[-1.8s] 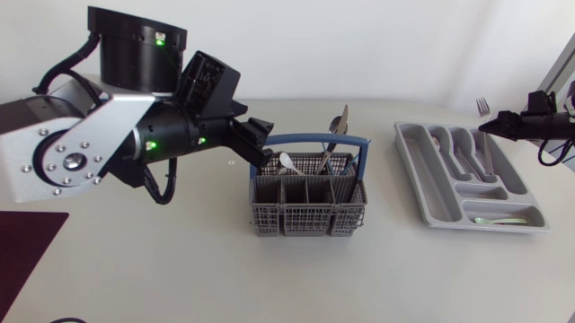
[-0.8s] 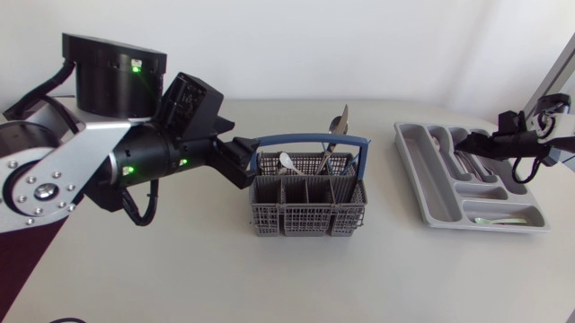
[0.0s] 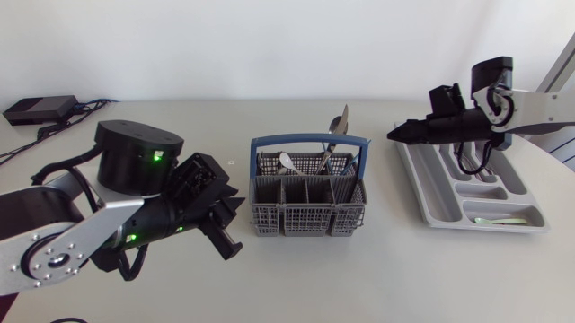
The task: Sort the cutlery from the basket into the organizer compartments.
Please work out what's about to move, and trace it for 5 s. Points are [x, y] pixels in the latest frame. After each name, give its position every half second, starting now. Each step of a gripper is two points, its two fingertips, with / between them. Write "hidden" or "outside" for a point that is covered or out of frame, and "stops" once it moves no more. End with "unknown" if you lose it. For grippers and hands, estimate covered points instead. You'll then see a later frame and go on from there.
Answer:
blue plastic utensil: [353, 161] [350, 161] [351, 159] [351, 158] [352, 164] [355, 180] [355, 197] [341, 215] [328, 223] stops
robot's left gripper: [236, 198]/[243, 207] [254, 219]/[254, 220] [250, 207]/[250, 207] [243, 199]/[243, 199] [246, 200]/[246, 200] [246, 197]/[246, 197] [245, 184]/[245, 184] [253, 162]/[253, 162] [242, 156]/[242, 156] [246, 194]/[247, 194] [267, 236]/[267, 237]
robot's right gripper: [388, 138]/[393, 138] [357, 151]/[358, 151] [350, 164]/[351, 164] [369, 158]/[369, 158] [349, 155]/[349, 155] [345, 164]/[346, 164] [353, 191]/[353, 191] [346, 210]/[346, 210] [356, 207]/[356, 207] [371, 170]/[371, 170] [348, 154]/[348, 154]

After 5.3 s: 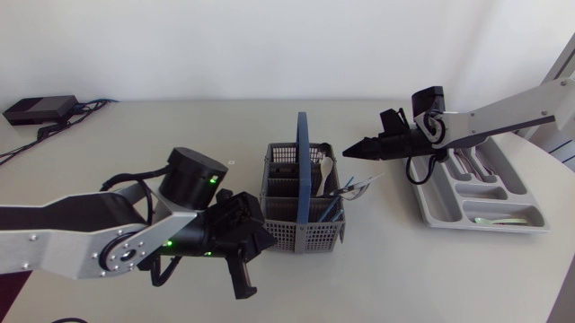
grey cutlery basket with blue handle: [302, 194] [296, 186] [289, 181] [286, 185] [283, 189] stops
blue plastic utensil: [328, 223] [314, 214] [296, 205] [269, 200] [242, 194] [226, 188] [225, 186] [224, 188] [224, 188] [224, 188] [227, 183]
robot's left gripper: [274, 250]/[274, 250] [260, 223]/[260, 223] [245, 206]/[245, 206] [230, 196]/[230, 196] [232, 189]/[232, 189] [233, 170]/[233, 170] [225, 174]/[226, 174] [205, 182]/[207, 185] [207, 193]/[211, 201] [214, 192]/[219, 200] [225, 185]/[228, 191]
robot's right gripper: [343, 154]/[343, 155] [338, 148]/[339, 148] [329, 147]/[330, 147] [335, 175]/[335, 175] [340, 199]/[340, 199] [331, 199]/[331, 199] [338, 194]/[338, 194] [360, 196]/[362, 194] [348, 203]/[358, 194] [345, 209]/[356, 199] [346, 211]/[357, 201]

